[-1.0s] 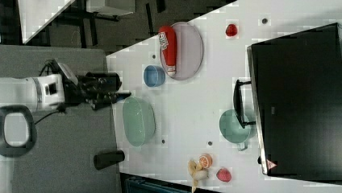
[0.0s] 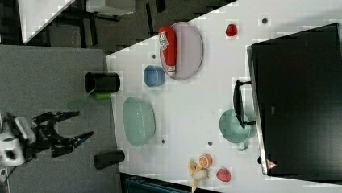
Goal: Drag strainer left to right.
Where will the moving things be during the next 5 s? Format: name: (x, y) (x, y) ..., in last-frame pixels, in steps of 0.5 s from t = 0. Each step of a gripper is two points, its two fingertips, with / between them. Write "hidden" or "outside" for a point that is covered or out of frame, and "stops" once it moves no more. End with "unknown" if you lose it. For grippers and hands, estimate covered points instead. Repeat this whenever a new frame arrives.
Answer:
green oval strainer: (139, 122) (139, 122) (139, 122) (139, 121) (140, 121) (145, 119) (151, 118) (157, 116) (168, 114) (179, 112) (184, 112)
black robot gripper: (79, 113)/(94, 133) (104, 120)/(111, 138) (121, 118)/(125, 135) (134, 112)/(137, 130) (146, 111)/(148, 130) (153, 110)/(155, 129) (158, 107)/(159, 128) (162, 105)/(164, 127) (173, 102)/(175, 125) (184, 99)/(186, 122) (187, 98)/(191, 120)

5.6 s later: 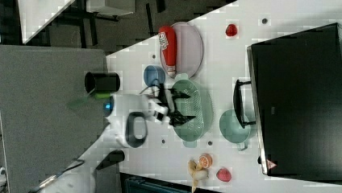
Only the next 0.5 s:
black robot gripper: (190, 96)/(196, 117) (141, 86)/(152, 102)

